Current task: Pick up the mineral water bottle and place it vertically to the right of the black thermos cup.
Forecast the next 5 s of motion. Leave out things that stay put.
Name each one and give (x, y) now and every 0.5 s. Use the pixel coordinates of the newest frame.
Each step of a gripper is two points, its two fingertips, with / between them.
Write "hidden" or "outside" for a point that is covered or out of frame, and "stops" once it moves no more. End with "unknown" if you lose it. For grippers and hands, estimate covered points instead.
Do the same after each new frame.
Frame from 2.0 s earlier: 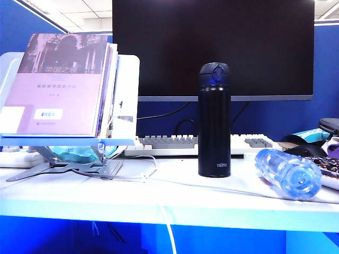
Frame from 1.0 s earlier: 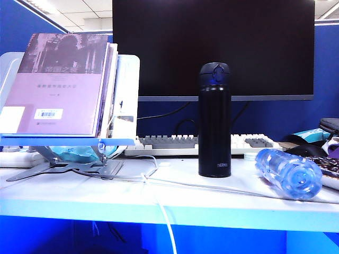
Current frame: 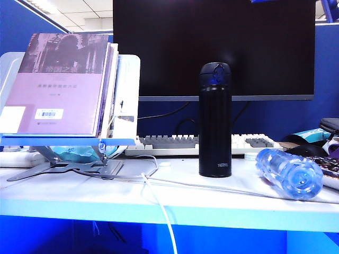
clear plastic water bottle: (288, 173) (288, 173) (288, 173) (288, 173) (288, 173) (288, 173) (290, 173) (296, 171) (284, 115) (282, 59) (286, 6)
robot's right gripper: (252, 0)/(252, 1) (259, 73)/(299, 90) (265, 104)/(306, 112) (254, 129)/(295, 141) (252, 145)/(294, 156) (247, 154)/(287, 163) (256, 160)/(297, 167) (275, 162)/(290, 164) (270, 96)/(282, 97) (248, 44)/(260, 46) outside

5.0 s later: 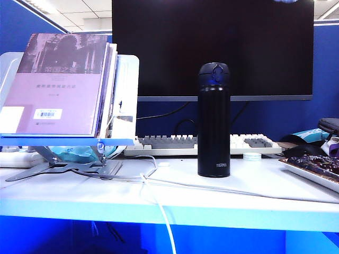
clear plastic water bottle: (286, 1) (287, 12) (290, 38) (280, 80) (256, 111) (259, 124) (255, 131) (250, 132) stops
robot's right gripper: outside outside (282, 6)/(296, 7) (273, 54)/(286, 54) (249, 90)/(262, 90) (249, 109)/(261, 108) (246, 112)/(258, 111) (240, 114)/(252, 113) (232, 124)/(257, 123) (235, 121)/(259, 119) (232, 119)/(264, 115)

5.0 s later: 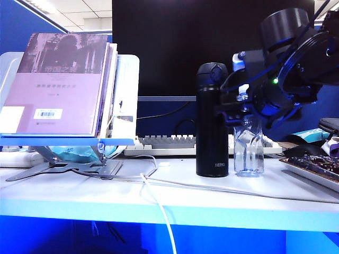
robot's right gripper: (233, 119)/(263, 116) (239, 106)/(271, 102) (236, 94)/(269, 90) (234, 81)/(266, 79) (244, 28)/(278, 26) outside outside outside outside outside outside

